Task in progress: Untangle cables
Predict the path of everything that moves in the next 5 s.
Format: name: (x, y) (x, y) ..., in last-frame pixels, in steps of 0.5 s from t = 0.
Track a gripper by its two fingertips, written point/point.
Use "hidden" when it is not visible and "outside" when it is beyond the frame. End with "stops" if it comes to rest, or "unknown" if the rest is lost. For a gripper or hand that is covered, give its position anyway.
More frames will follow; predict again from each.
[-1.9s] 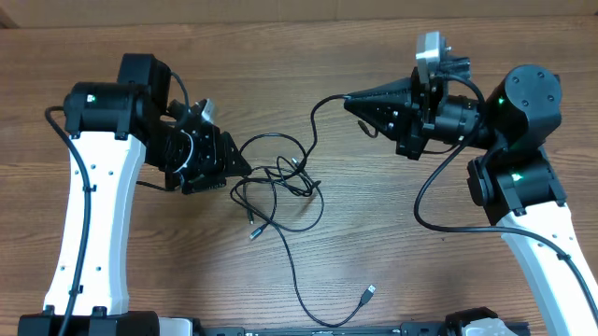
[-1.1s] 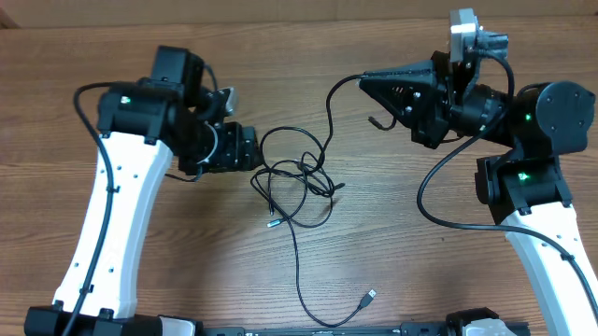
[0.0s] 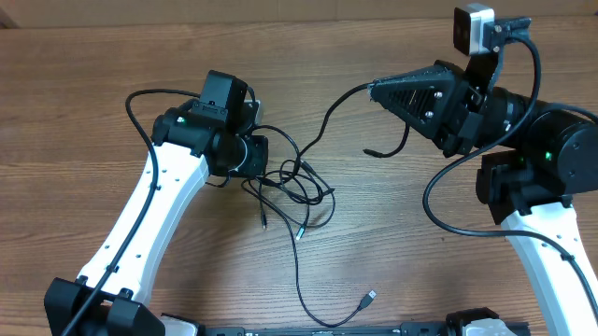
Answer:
long black cable with USB-A plug: (318, 191) (320, 192) (312, 197) (286, 205) (296, 195) stops
black cable with slim dark plugs: (292, 193) (275, 191) (260, 192) (257, 191) (272, 178) (278, 180) stops
black cable with silver plug: (290, 189) (262, 187) (233, 186) (227, 183) (254, 167) (263, 174) (265, 175) (263, 173) stops
robot's left gripper: (257, 164)/(257, 164) (228, 169)/(229, 169) (205, 169)/(205, 169) (250, 173)/(250, 173) (265, 134)/(265, 134) (290, 142)/(291, 142) (290, 144)/(290, 144) (286, 135)/(286, 135) (289, 139)/(289, 139) stops
robot's right gripper: (374, 85)/(374, 85) (412, 73)/(412, 73) (484, 73)/(486, 48) (454, 113)/(453, 74) (397, 154)/(393, 91) (387, 124)/(385, 77) (426, 45)/(449, 58) (404, 93)/(444, 98) (347, 122)/(365, 119) (322, 138)/(338, 166) (299, 128)/(306, 163)

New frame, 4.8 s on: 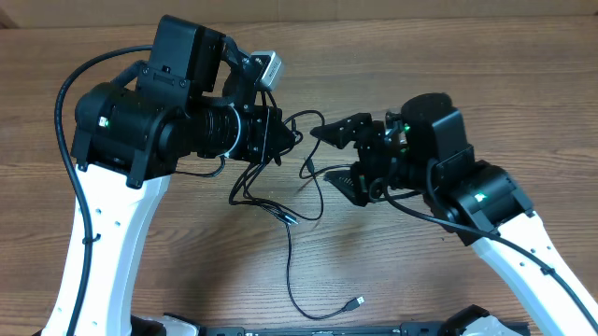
long black cable with USB-A plug: (292, 198) (293, 198) (299, 192) (322, 157) (350, 147) (370, 126) (383, 116) (395, 110) (479, 180) (557, 195) (572, 194)
black cable with slim dark plugs: (280, 177) (284, 177) (289, 168) (318, 133) (322, 125) (323, 125) (289, 144) (248, 165) (241, 171) (228, 173) (224, 171)
black cable with silver plug: (265, 172) (270, 171) (275, 159) (311, 123) (313, 118) (309, 122) (289, 135) (265, 150) (265, 161) (254, 165) (250, 163)
robot's left gripper: (291, 139)/(291, 139) (299, 133)/(299, 133) (298, 135)/(298, 135) (282, 132)/(282, 132) (265, 121)/(265, 121) (259, 130)/(259, 130) (194, 127)/(194, 127) (165, 132)/(165, 132) (159, 133)/(160, 133) (172, 133)/(172, 133) (169, 131)/(170, 131)
robot's right gripper: (312, 137)/(324, 175) (291, 132)/(294, 149) (298, 115)/(298, 115) (351, 81)/(351, 81) (386, 90)/(386, 90) (458, 71)/(458, 71) (550, 55)/(550, 55) (568, 49)/(568, 49) outside outside outside

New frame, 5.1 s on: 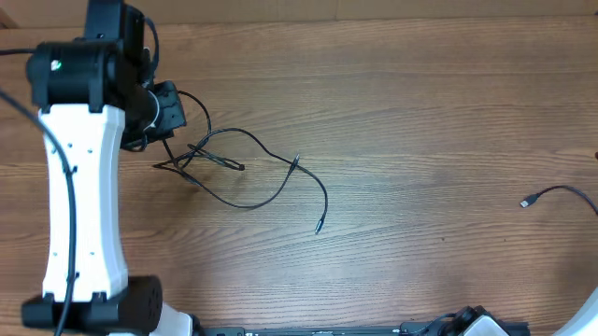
long black cable with USB-A plug: (572, 194) (572, 194) (572, 194) (572, 194) (572, 194) (572, 194) (572, 194) (572, 194) (572, 194) (575, 187) (579, 175)
robot's left gripper: (169, 131)/(169, 131) (173, 132)/(173, 132) (176, 132)/(176, 132) (176, 132)/(176, 132) (179, 132)/(179, 132) (179, 132)/(180, 132) (179, 132)/(180, 132) (181, 132)/(181, 132) (182, 132)/(182, 132) (182, 132)/(182, 132) (188, 132)/(189, 132)
robot's right gripper: outside (573, 162)/(570, 212) (529, 176)/(554, 216) (515, 168)/(543, 197) (518, 168)/(543, 198) (519, 189)/(526, 198) (523, 186)/(535, 204) (528, 188)/(538, 204) (528, 189)/(536, 202) (523, 185)/(524, 186) (593, 152)/(593, 153)

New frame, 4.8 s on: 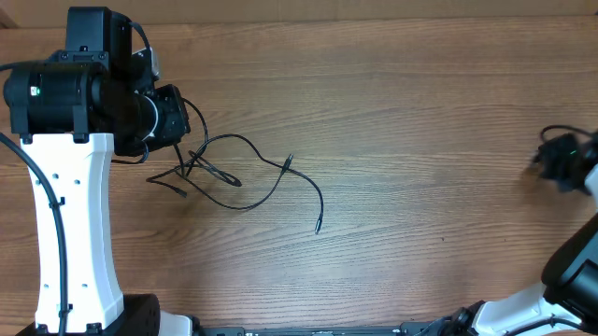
black cable with slim dark plugs: (220, 172) (221, 175) (223, 177) (227, 182) (227, 189) (226, 191) stops
black cable with silver plug: (249, 168) (250, 170) (253, 172) (261, 172) (258, 179) (256, 182) (256, 182) (256, 182) (256, 182) (256, 183) (256, 187)
robot's left gripper: (183, 132)/(184, 132) (195, 131)/(196, 131) (208, 133)/(209, 132) (206, 127)/(207, 127) (202, 127)/(204, 126) (193, 137)/(194, 136) (154, 191)/(155, 191) (167, 227)/(172, 225) (163, 228)/(177, 217) (163, 234)/(174, 219) (168, 226)/(180, 212)
robot's right gripper: (545, 157)/(546, 157) outside outside outside (471, 74)/(492, 80) (367, 114)/(395, 104) (354, 125)/(389, 110) (343, 133)/(388, 122) (325, 167)/(366, 154) (303, 190)/(340, 166) (320, 205)/(354, 172)

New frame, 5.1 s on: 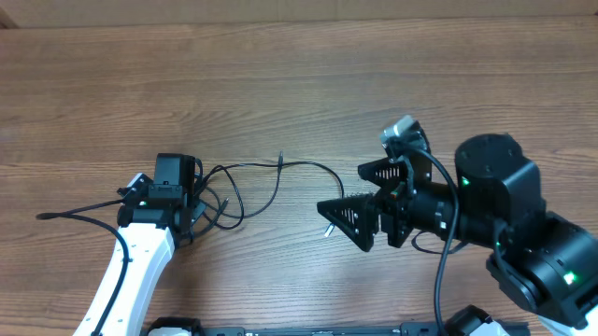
black cable with slim dark plugs: (226, 197) (226, 197) (227, 198) (227, 199) (227, 200) (226, 200) (226, 197) (236, 186) (242, 181) (247, 178) (252, 175)
black cable with silver plug: (256, 189) (256, 189) (255, 189) (253, 189) (253, 189) (253, 189) (254, 187) (268, 183) (265, 194) (257, 208) (249, 223)
robot's left gripper: (168, 226)/(180, 212) (168, 242)/(181, 227) (168, 244)/(183, 226) (173, 236)/(174, 235) (159, 244)/(166, 234) (162, 242)/(169, 233) (171, 226)/(171, 226) (201, 186)/(202, 186) (212, 138)/(212, 138) (216, 137)/(216, 137) (224, 125)/(224, 125)
robot's right gripper: (322, 208)/(357, 173) (325, 212)/(360, 178) (327, 217)/(362, 184) (330, 221)/(365, 188) (340, 232)/(374, 194) (340, 234)/(372, 196) (340, 234)/(372, 196) (346, 217)/(386, 185) (319, 202)/(359, 178) (292, 196)/(326, 171) (277, 212)/(306, 183)

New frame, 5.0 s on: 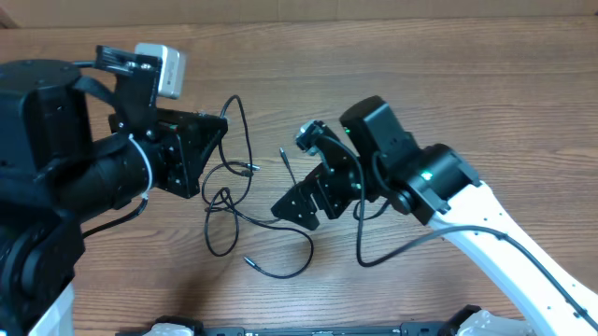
black cable with slim dark plugs: (252, 175) (255, 157) (257, 138) (267, 120) (329, 92) (438, 95) (530, 135) (568, 168) (568, 181) stops
black cable with silver plug: (249, 223) (256, 220) (262, 217) (270, 213) (284, 204) (292, 197) stops
robot's left gripper: (224, 125)/(224, 125) (218, 95)/(218, 95) (215, 67)/(215, 67) (213, 77)/(214, 77) (197, 97)/(197, 97) (195, 109)/(207, 108) (197, 131)/(209, 130) (203, 133)/(215, 132) (210, 133)/(223, 132) (211, 133)/(225, 132) (216, 135)/(230, 134)
robot's right gripper: (277, 212)/(306, 183) (260, 200)/(286, 170) (242, 166)/(247, 156) (306, 114)/(306, 114) outside outside outside outside outside (587, 116)/outside (530, 154)/(534, 196)

